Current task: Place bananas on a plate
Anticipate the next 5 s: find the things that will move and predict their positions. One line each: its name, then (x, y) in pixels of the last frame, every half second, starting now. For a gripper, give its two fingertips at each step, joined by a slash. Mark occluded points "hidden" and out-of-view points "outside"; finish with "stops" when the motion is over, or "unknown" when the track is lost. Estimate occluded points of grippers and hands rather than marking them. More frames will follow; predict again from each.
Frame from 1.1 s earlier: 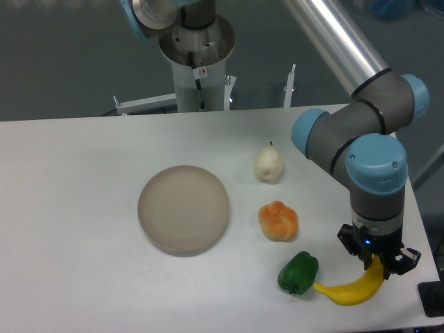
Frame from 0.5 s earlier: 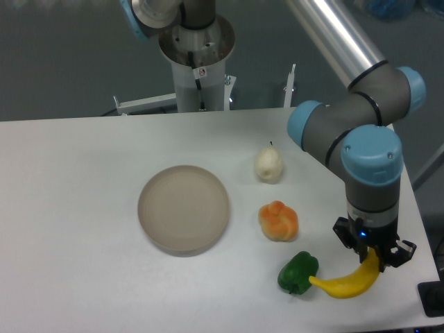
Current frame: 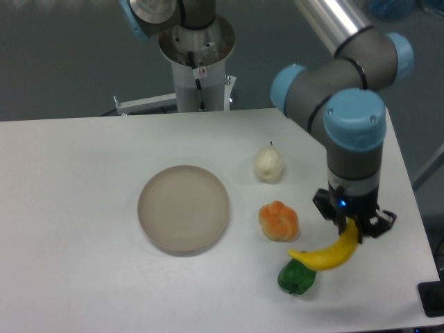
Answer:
yellow banana: (336, 244) (294, 210) (239, 209) (203, 219) (192, 218) (185, 216) stops
gripper: (361, 242)/(342, 234) (321, 192)/(304, 185) (252, 197)/(236, 193) (218, 218)/(203, 214) (208, 209)/(195, 205) (202, 209)/(189, 205) (200, 211)/(188, 206) (201, 212)/(188, 207) (201, 212)/(188, 207) (209, 215)/(181, 205) (226, 216)/(191, 206)

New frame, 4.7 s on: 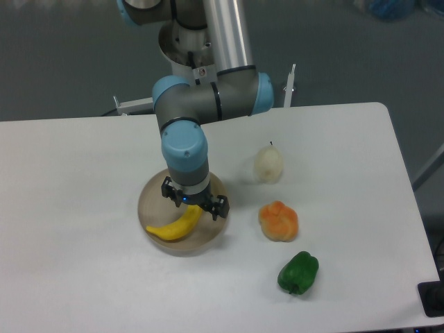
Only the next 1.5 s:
gripper: (214, 216)/(180, 204) (255, 217)/(217, 209) (305, 217)/(265, 205) (357, 202)/(317, 186)

